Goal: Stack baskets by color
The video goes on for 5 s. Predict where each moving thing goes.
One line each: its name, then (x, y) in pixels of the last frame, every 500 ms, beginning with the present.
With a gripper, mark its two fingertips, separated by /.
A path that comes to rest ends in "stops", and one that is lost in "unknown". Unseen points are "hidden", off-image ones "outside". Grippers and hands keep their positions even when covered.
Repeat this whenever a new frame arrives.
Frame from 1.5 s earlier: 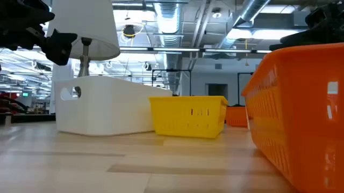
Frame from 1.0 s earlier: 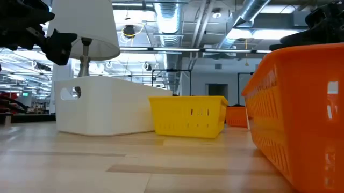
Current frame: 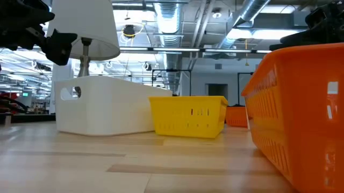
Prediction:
robot's left gripper: (76, 38)/(55, 19) (75, 39)/(55, 17) (76, 41)/(60, 18) (88, 50)/(85, 29) (89, 53)/(89, 32) (88, 21)/outside outside outside outside outside outside
robot's right gripper: (282, 40)/(270, 49) (282, 40)/(270, 49) (282, 40)/(270, 49) (282, 40)/(270, 49) (274, 28)/(268, 48) (267, 38)/(265, 55) outside/(273, 4) outside outside outside outside

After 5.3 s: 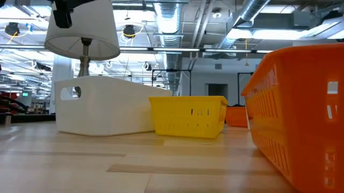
yellow slotted basket: (188, 116) (188, 116) (188, 116) (189, 116) (195, 117) (195, 117) (195, 117) (195, 117) (197, 117) (206, 117) (206, 117)
yellow slotted basket: hidden hidden (218, 43) (197, 82) (197, 100) (195, 112) (195, 112) (195, 112) (198, 112) (206, 112) (206, 112)
white bin with handles: (113, 106) (113, 106) (113, 106) (113, 106) (113, 106) (113, 106) (117, 106) (120, 106) (124, 106) (138, 75) (194, 18)
robot's left gripper: outside outside (98, 4)/outside (98, 7)/outside stops
robot's right gripper: outside (294, 12)/(294, 13) (203, 54)/(203, 54) (194, 92)/(194, 93) (196, 94)/(196, 97) (189, 74)/(192, 81) (156, 78)/(161, 84) (151, 104)/(157, 107) (159, 110)/(160, 110) (150, 84)/(150, 84) (206, 19)/(206, 19)

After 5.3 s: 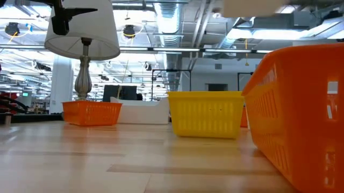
white bin with handles: (254, 0) (302, 46) (301, 67) (300, 72) (299, 76) (299, 80) (303, 91) hidden hidden hidden hidden
robot's right gripper: (251, 2)/(251, 2) (278, 57)/(278, 57) (274, 74)/(274, 74) (271, 82)/(271, 82) (272, 79)/(272, 79) (273, 80)/(273, 80) (278, 88)/(278, 88) (277, 90)/(276, 91) (270, 76)/(266, 82) (210, 44)/(214, 48) (179, 69)/(187, 72)

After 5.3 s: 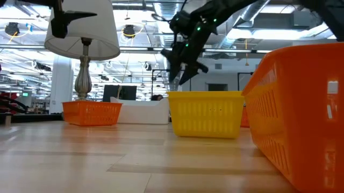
white bin with handles: (140, 111) (142, 109) (144, 110) (159, 96) (168, 103) (171, 111) (171, 111) (171, 111) (173, 111) (170, 109) (193, 60)
robot's right gripper: (168, 81)/(179, 85) (164, 105)/(175, 107) (172, 108)/(175, 109) (182, 92)/(182, 92) (207, 96)/(207, 96) (209, 94)/(215, 92) (176, 74)/(175, 73) (171, 96)/(168, 95) (170, 109)/(168, 107) (174, 102)/(174, 102) (200, 63)/(200, 63)

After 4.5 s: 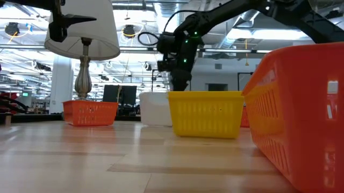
white bin with handles: (170, 109) (193, 60) (246, 25) (285, 35) (300, 46) (304, 59) (303, 62) (298, 64) (299, 73) (303, 74) (304, 91)
robot's right gripper: (174, 102)/(174, 102) (200, 63)/(200, 63) (261, 27)/(261, 27) (299, 43)/(299, 43) (321, 46)/(321, 46) (328, 49)/(328, 49) (327, 50)/(327, 50) (316, 53)/(316, 53) (317, 56)/(317, 56) (327, 55)/(328, 55) (324, 54)/(331, 55)

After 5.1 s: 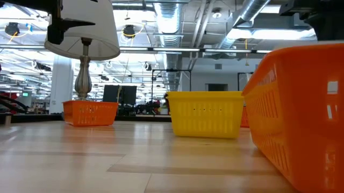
orange slotted basket: (304, 117) (304, 117) (304, 117) (304, 117) (304, 117) (304, 117) (304, 117) (303, 116) (302, 115) (299, 112) (278, 111)
robot's left gripper: (96, 24)/(98, 4) (96, 24)/(98, 4) (96, 22)/(98, 2) (94, 29)/(97, 8) (94, 63)/(103, 44) (98, 39)/(104, 17) (98, 38)/(103, 16) (97, 38)/(102, 16) stops
robot's right gripper: (325, 55)/(334, 55) (310, 51)/(325, 52) (248, 40)/(257, 47) (201, 29)/(207, 42) (207, 58)/(214, 62) (243, 5)/(246, 18) outside/(341, 38) (325, 80)/(309, 88) (301, 100)/(291, 103) (296, 93)/(295, 93) (275, 58)/(275, 58)

